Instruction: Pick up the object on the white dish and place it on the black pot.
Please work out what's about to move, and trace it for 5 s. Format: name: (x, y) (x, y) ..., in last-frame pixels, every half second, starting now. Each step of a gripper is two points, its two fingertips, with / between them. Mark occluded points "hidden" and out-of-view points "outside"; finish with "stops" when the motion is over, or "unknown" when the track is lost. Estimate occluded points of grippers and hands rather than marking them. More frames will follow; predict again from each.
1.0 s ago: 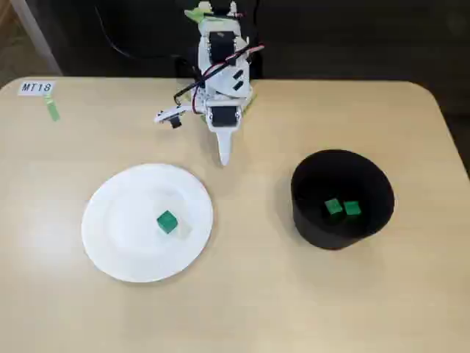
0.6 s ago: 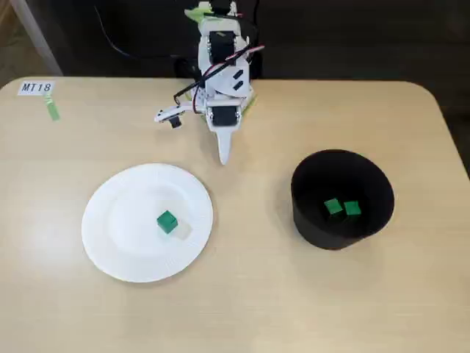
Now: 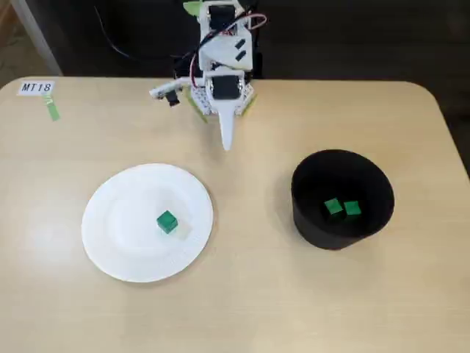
small green cube: (167, 221) (167, 221) (167, 221) (167, 221) (167, 221) (167, 221) (167, 221) (168, 221) (169, 221) (173, 211) (215, 183)
gripper: (228, 147)/(228, 147) (234, 134)/(234, 134) (209, 166)/(209, 166) (188, 188)/(188, 188) (178, 194)/(178, 194) (179, 196)/(163, 212) (176, 206)/(160, 222) (175, 214)/(159, 232) (179, 217)/(170, 227) (173, 212)/(166, 220) (218, 182)/(214, 191)

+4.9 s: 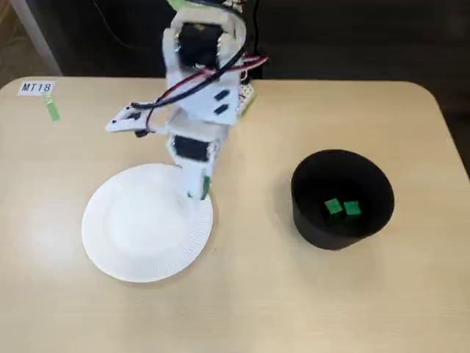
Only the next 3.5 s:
small green cube: (200, 186) (312, 166) (347, 185) (336, 199) (339, 210) (342, 220) stops
gripper: (204, 186)/(199, 195) (315, 163)/(321, 170) (349, 180)/(357, 186) (338, 195)/(349, 205) (342, 177)/(352, 185) (264, 144)/(264, 144) (230, 149)/(230, 149) (223, 166)/(223, 166)

